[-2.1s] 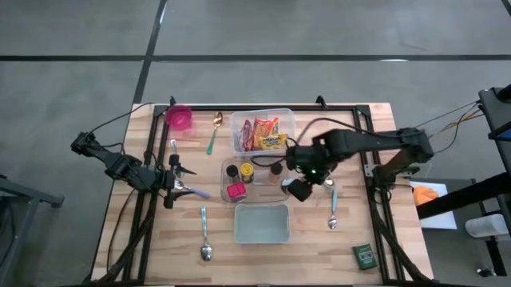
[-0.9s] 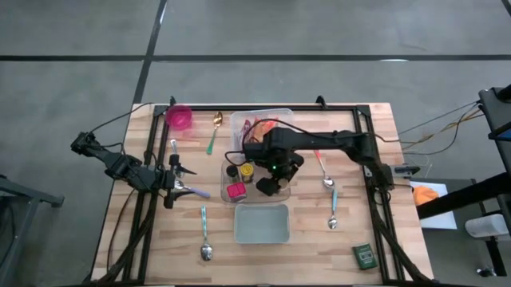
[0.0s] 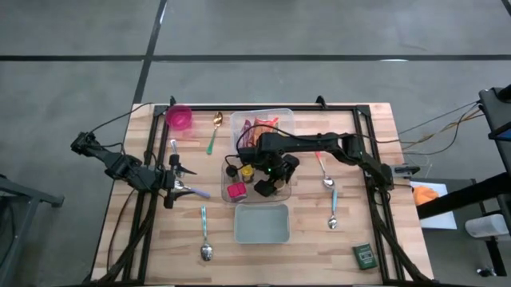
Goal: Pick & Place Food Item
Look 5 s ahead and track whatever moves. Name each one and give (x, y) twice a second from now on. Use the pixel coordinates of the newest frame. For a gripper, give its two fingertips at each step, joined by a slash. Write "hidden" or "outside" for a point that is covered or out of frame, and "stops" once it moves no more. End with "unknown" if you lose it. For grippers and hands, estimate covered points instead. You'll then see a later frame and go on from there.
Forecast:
robot's right gripper: (276, 195)/(287, 184) (276, 194)/(286, 183) (274, 197)/(286, 182) (275, 192)/(287, 177) (280, 181)/(294, 164) (300, 193)/(318, 178) (314, 203)/(334, 194) (321, 210)/(341, 206) (323, 211)/(342, 211) stops

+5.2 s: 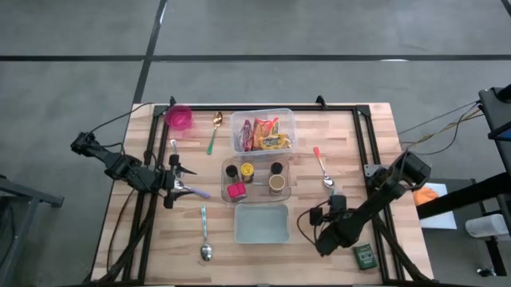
small blue-handled spoon: (334, 210) (334, 210) (334, 210) (334, 210) (333, 209) (331, 207) (328, 204) (317, 200) (298, 205) (280, 214) (267, 219)
robot's right gripper: (321, 210)/(341, 211) (324, 209)/(343, 209) (325, 209)/(343, 210) (328, 210)/(337, 210) (331, 210)/(332, 210) (330, 209)/(331, 209) (327, 205)/(328, 205) (316, 202)/(317, 201) (301, 206)/(302, 205) (282, 219)/(282, 218) (270, 221)/(270, 220)

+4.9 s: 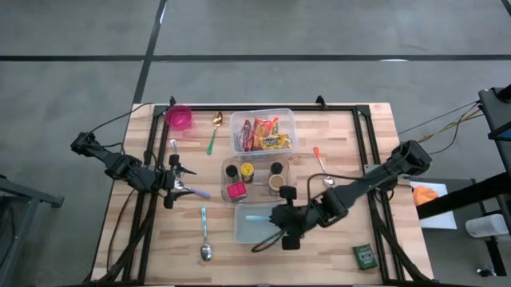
robot's right gripper: (271, 220)/(271, 219) (267, 220)/(267, 219) (269, 218)/(269, 217) (269, 217)/(269, 216) (269, 215)/(269, 214) (268, 217)/(268, 213) (268, 218)/(268, 212) (264, 218)/(264, 211) (272, 221)/(272, 214) (293, 202)/(297, 196) (317, 181)/(323, 178)

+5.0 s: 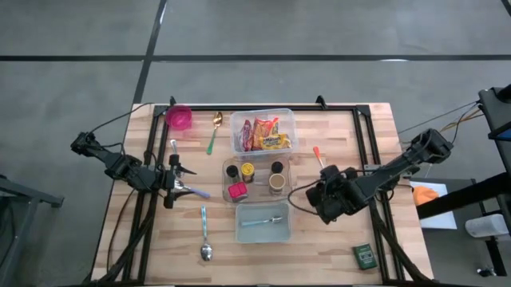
orange-handled spoon: (323, 168) (323, 168) (323, 168) (323, 168) (323, 168) (321, 168) (321, 168) (320, 164) (317, 160) (308, 168) (295, 185)
robot's right gripper: (317, 181)/(323, 178) (324, 173)/(330, 170) (322, 174)/(328, 171) (322, 174)/(328, 172) (323, 175)/(326, 174) (324, 175)/(325, 175) (324, 174)/(324, 174) (321, 170)/(321, 170) (318, 168)/(318, 168) (315, 170)/(315, 170) (300, 190)/(300, 190)

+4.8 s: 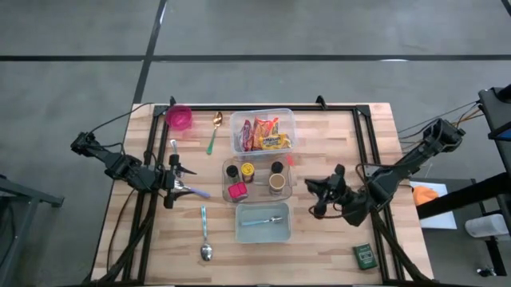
orange-handled spoon: (302, 175) (285, 199) (271, 214) (263, 220) (263, 219) (263, 222) stops
robot's right gripper: (306, 180)/(306, 180) (294, 203)/(294, 203) (275, 221)/(275, 220) (271, 221)/(271, 221) (272, 220)/(272, 220) (270, 224)/(271, 218) (270, 224)/(271, 217) (267, 225)/(266, 217) (289, 210)/(288, 202) (310, 193)/(309, 186) (313, 193)/(312, 185)

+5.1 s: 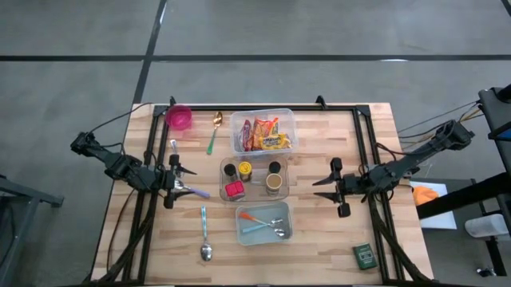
robot's left gripper: (197, 174)/(195, 192) (197, 174)/(195, 192) (197, 174)/(195, 192) (198, 170)/(198, 184) (198, 171)/(198, 185) (199, 173)/(200, 183) (197, 193)/(208, 199) (198, 230)/(215, 232) (196, 240)/(213, 238) (197, 244)/(213, 242) (201, 244)/(206, 244)

